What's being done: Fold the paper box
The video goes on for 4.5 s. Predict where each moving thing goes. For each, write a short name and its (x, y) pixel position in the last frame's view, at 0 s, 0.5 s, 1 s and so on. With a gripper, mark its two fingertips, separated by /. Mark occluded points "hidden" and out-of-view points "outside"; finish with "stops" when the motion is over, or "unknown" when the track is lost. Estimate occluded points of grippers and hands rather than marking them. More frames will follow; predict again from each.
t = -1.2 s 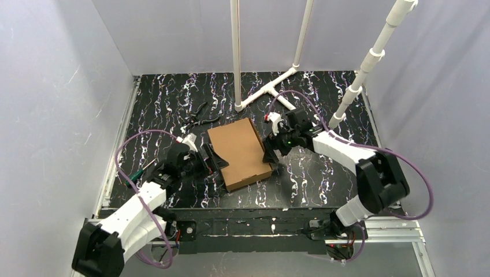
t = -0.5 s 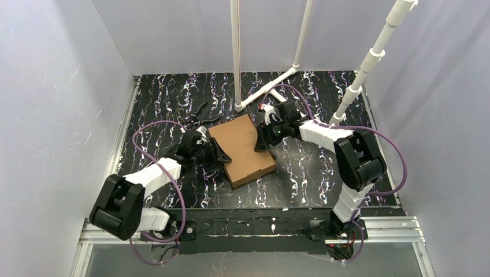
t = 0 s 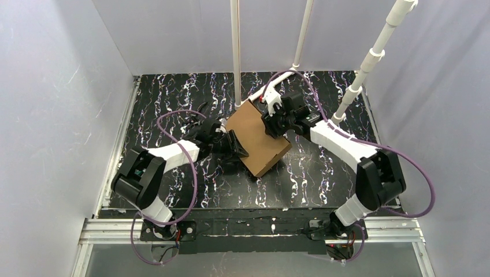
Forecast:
brown cardboard box: (257, 138) (258, 132) (256, 138) (254, 145) (252, 152) stops
robot's left gripper: (241, 158)/(248, 154) (248, 149)/(255, 145) (226, 158)/(232, 152) (211, 147)/(225, 139) (184, 143)/(202, 142) (179, 152)/(196, 152) (176, 157)/(193, 158) (173, 158)/(192, 160) (174, 161)/(193, 163) unknown
robot's right gripper: (265, 132)/(271, 126) (246, 151)/(249, 143) (253, 175)/(252, 160) (284, 153)/(292, 133) (314, 133)/(332, 116) (320, 127)/(341, 114) stops

